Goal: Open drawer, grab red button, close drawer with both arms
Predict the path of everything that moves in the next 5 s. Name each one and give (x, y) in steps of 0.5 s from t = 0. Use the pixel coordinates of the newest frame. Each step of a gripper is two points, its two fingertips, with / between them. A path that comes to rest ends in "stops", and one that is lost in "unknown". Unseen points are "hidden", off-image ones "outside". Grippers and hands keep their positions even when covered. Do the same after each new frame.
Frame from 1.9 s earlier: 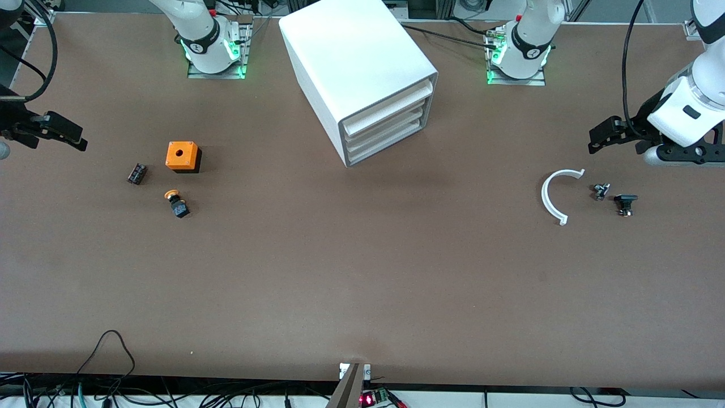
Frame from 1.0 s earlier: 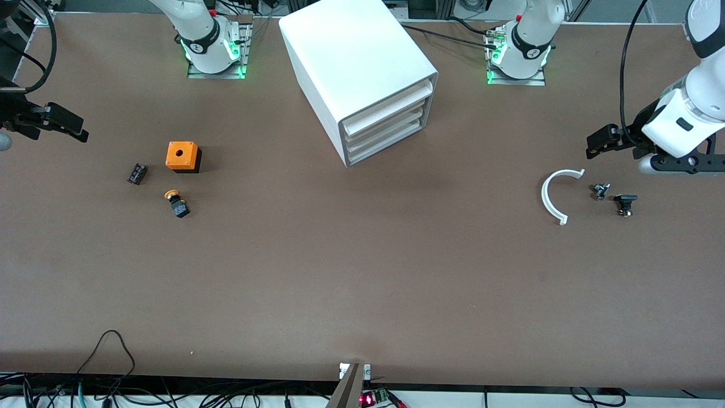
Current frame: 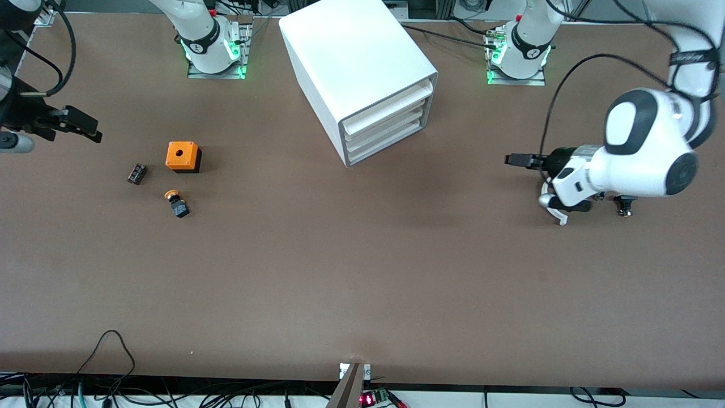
white drawer: (370, 86) (370, 86) (370, 86) (370, 86) (387, 113) (398, 132) (404, 144) stops
red push button: hidden hidden hidden hidden (389, 127) (399, 145) (407, 156) stops
robot's left gripper: (504, 159)/(531, 162) (441, 137)/(458, 142) (409, 111)/(425, 116) (399, 103)/(410, 107) (419, 130)/(423, 131) (442, 161)/(448, 162) (507, 180)/(532, 191) (585, 158)/(626, 170) (618, 134)/(666, 138) stops
robot's right gripper: (56, 137)/(99, 139) (95, 153)/(135, 152) (138, 163)/(177, 157) (166, 165)/(203, 156) (189, 163)/(227, 151) (250, 179)/(285, 161) (343, 170)/(368, 142) (391, 166)/(406, 134) (402, 178)/(404, 145) stops

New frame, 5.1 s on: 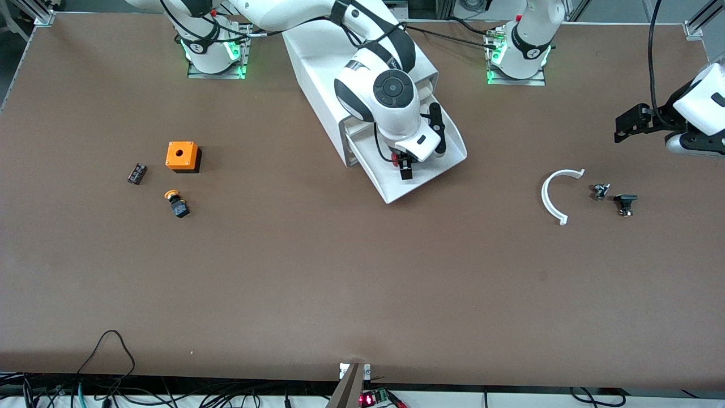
white drawer: (404, 144) (404, 144) (404, 144) (404, 144) (404, 144) (404, 144) (403, 142) (392, 124) (374, 93) (370, 86) (370, 86)
red push button: (407, 156) (407, 156) (409, 155) (412, 153) (363, 182) (290, 215) (238, 207) (228, 204) stops
robot's left gripper: (618, 138)/(664, 142) (616, 140)/(663, 143) (619, 140)/(666, 143) (619, 140)/(666, 143) (615, 152)/(660, 156) (541, 207)/(578, 207) (453, 213)/(484, 209) (414, 170)/(445, 173) (402, 139)/(431, 145) (401, 138)/(431, 144) (473, 192)/(508, 195)
robot's right gripper: (406, 173)/(403, 143) (409, 169)/(405, 143) (408, 164)/(406, 151) (416, 161)/(414, 148) (377, 189)/(382, 173) (282, 223)/(296, 213) (233, 212)/(248, 209) (221, 207)/(234, 206) (215, 201)/(232, 201) (192, 199)/(225, 202) (138, 187)/(179, 193)

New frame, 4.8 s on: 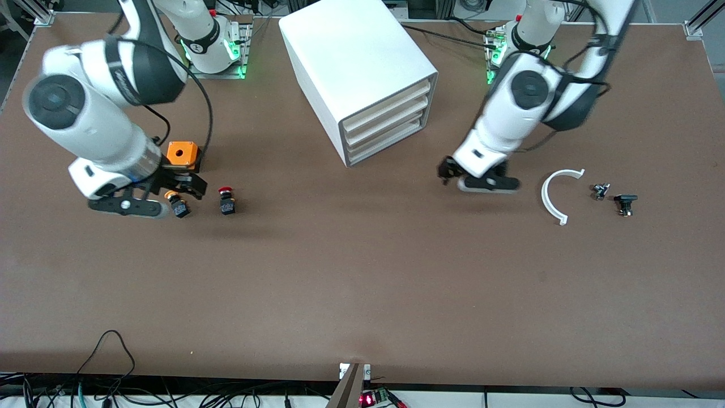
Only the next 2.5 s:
robot's left gripper: (445, 181)/(478, 183) (537, 181)/(578, 190) (596, 128)/(643, 141) (602, 128)/(649, 140) (598, 127)/(645, 133) (597, 128)/(644, 133)
robot's right gripper: (159, 192)/(198, 196) (85, 178)/(127, 190) (20, 168)/(66, 178) (24, 160)/(71, 166) (28, 154)/(76, 158) (26, 143)/(73, 147)

